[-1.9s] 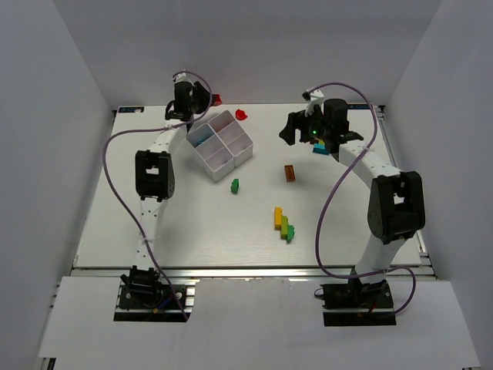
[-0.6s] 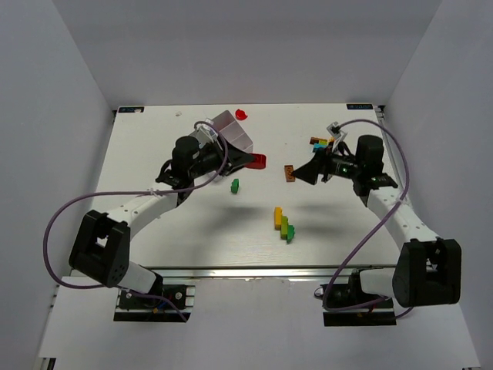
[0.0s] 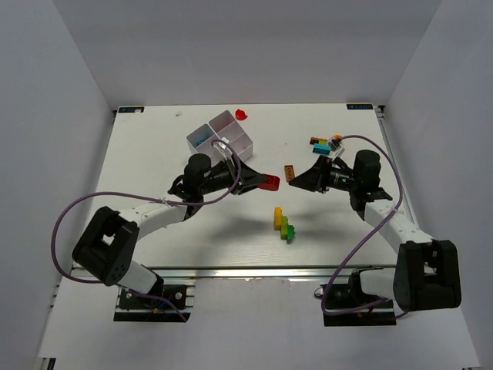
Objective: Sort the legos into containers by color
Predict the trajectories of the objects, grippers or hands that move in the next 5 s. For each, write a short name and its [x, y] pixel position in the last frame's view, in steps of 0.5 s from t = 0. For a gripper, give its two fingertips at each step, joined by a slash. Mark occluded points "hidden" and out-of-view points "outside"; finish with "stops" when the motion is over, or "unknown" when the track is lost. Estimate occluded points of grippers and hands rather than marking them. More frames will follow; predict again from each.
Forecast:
red rectangular lego brick: [268, 182] [275, 186] [276, 185] [246, 133] [232, 119] [227, 121] [221, 123] [219, 125] [219, 129] stops
robot's left gripper: [263, 183]/[268, 179] [271, 186]/[275, 182] [273, 185]/[277, 180] [255, 151]/[261, 147] [218, 112]/[227, 106] [212, 124]/[221, 118] [210, 122]/[219, 116] [210, 124]/[222, 116] [209, 109]/[225, 97] [181, 153]/[197, 138] [180, 174]/[194, 159]
robot's right gripper: [289, 181]/[295, 182] [282, 180]/[287, 182] [279, 180]/[283, 182] [279, 173]/[287, 172] [282, 175]/[293, 171] [282, 175]/[293, 171] [282, 175]/[293, 170] [282, 175]/[293, 170] [283, 182]/[295, 174] [285, 219]/[300, 206] [278, 226]/[296, 218]

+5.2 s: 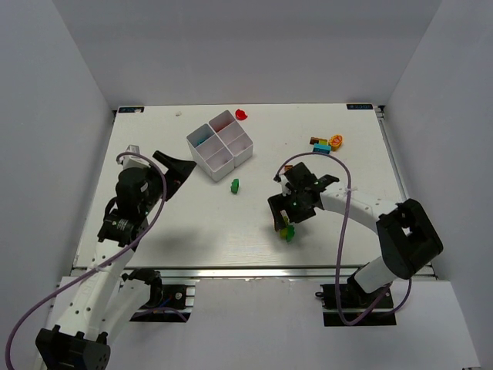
yellow, lime and green lego stack: [284, 225] [285, 224] [285, 221] [275, 206] [260, 187] [258, 190] [259, 192] [260, 194] [260, 197] stops
robot's left gripper: [180, 178]/[194, 162] [183, 183]/[196, 167] [188, 182]/[200, 166] [211, 189]/[223, 174] [231, 181]/[244, 170] [239, 182]/[253, 175] [241, 184]/[254, 179] [244, 188]/[254, 184] [245, 191]/[255, 189] [245, 195]/[255, 193] [245, 196]/[256, 193]
robot's right gripper: [276, 230]/[295, 222] [280, 234]/[296, 226] [282, 232]/[293, 227] [275, 210]/[285, 201] [263, 199]/[269, 185] [263, 202]/[267, 187] [263, 203]/[267, 188] [263, 205]/[267, 191] [265, 207]/[267, 192] stops

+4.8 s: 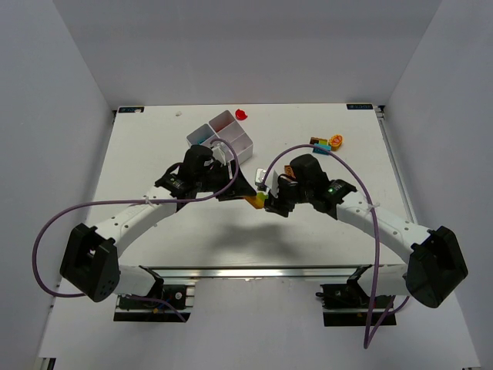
yellow, lime and green lego stack: [260, 199] [260, 199] [260, 199] [260, 165] [246, 120] [234, 94] [233, 94] hidden hidden hidden hidden
robot's left gripper: [245, 196]/[256, 193] [247, 196]/[255, 193] [249, 196]/[255, 193] [248, 175]/[256, 173] [238, 104]/[247, 102] [221, 89]/[230, 87] [223, 94]/[231, 92] [221, 92]/[229, 89] [220, 98]/[228, 95] stops
robot's right gripper: [265, 209]/[267, 194] [265, 209]/[267, 194] [264, 209]/[267, 193] [268, 208]/[275, 184] [291, 186]/[292, 185] [295, 188]/[295, 188] [298, 190]/[298, 190] [299, 190]/[299, 189] stops

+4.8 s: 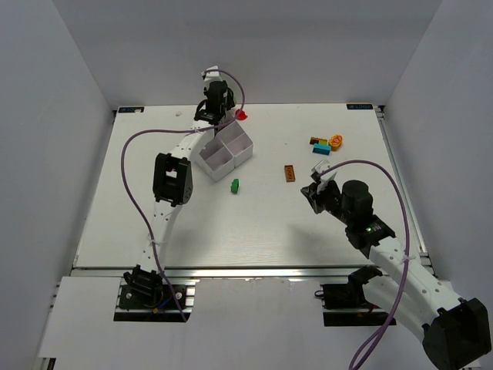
yellow, lime and green lego stack: hidden [216, 85] [236, 72] [239, 99] [245, 99] [246, 100] [246, 101] [247, 102] [254, 91] [257, 95] [246, 102]
robot's left gripper: [221, 99]/[229, 96] [205, 86]/[213, 83] [217, 72]/[223, 69] [219, 103]/[222, 99] [225, 102]/[225, 100] [229, 107]/[229, 104] [229, 107]/[229, 104] [229, 109]/[229, 104] [196, 110]/[201, 97] [164, 124]/[172, 111] [164, 135]/[174, 121]
robot's right gripper: [301, 189]/[302, 188] [297, 193]/[302, 189] [269, 156]/[283, 145] [273, 98]/[273, 106] [262, 102]/[262, 108] [256, 100]/[258, 104] [256, 98]/[257, 100] [256, 98]/[256, 100] [264, 90]/[266, 89] [260, 93]/[267, 91] [247, 101]/[254, 97]

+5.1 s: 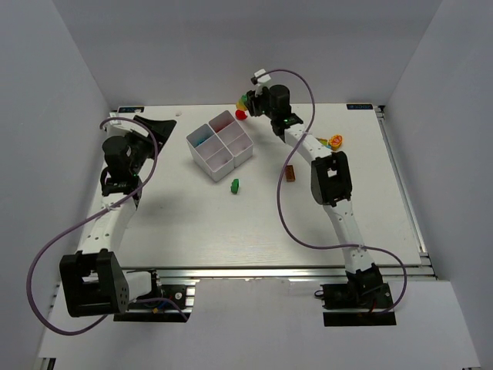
yellow, lime and green lego stack: [245, 103] [245, 107] [244, 109] [248, 114] [258, 122] [261, 113] [253, 110] [249, 116] [256, 126] [269, 135] [280, 139]
round red lego piece: [241, 115] [241, 115] [240, 115] [244, 119] [249, 123] [251, 124] [251, 124] [251, 124] [260, 133] [265, 134] [266, 134]
robot's left gripper: [164, 136]/[174, 121] [167, 143]/[176, 127] [168, 143]/[177, 127] [167, 141]/[176, 125] [167, 140]/[176, 125] [166, 141]/[174, 126] [165, 141]/[174, 126] [167, 144]/[175, 128] [166, 147]/[175, 132] [164, 147]/[172, 133] [161, 146]/[170, 133]
robot's right gripper: [246, 102]/[253, 98] [245, 107]/[252, 103] [246, 111]/[252, 107] [250, 115]/[256, 111] [261, 122]/[267, 117] [268, 123]/[275, 119] [253, 108]/[259, 104] [251, 116]/[257, 112] [258, 126]/[264, 121] [274, 135]/[280, 131] [284, 140]/[290, 135]

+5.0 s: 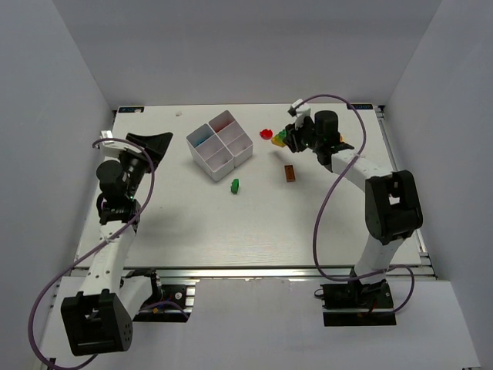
yellow, lime and green lego stack: [280, 139] [283, 179] [283, 205] [286, 206] [289, 207] stops
robot's left gripper: [161, 146]/[170, 133] [161, 151]/[169, 139] [162, 153]/[170, 142] [161, 155]/[170, 144] [163, 159]/[172, 147] [163, 162]/[172, 149] stops
robot's right gripper: [284, 140]/[290, 135] [287, 181]/[292, 174] [289, 204]/[294, 195] [290, 202]/[302, 185] [268, 137]/[286, 133] [258, 131]/[276, 127] [258, 133]/[274, 130] [260, 133]/[272, 130] [259, 134]/[269, 131] [262, 135]/[272, 132] [253, 119]/[264, 116]

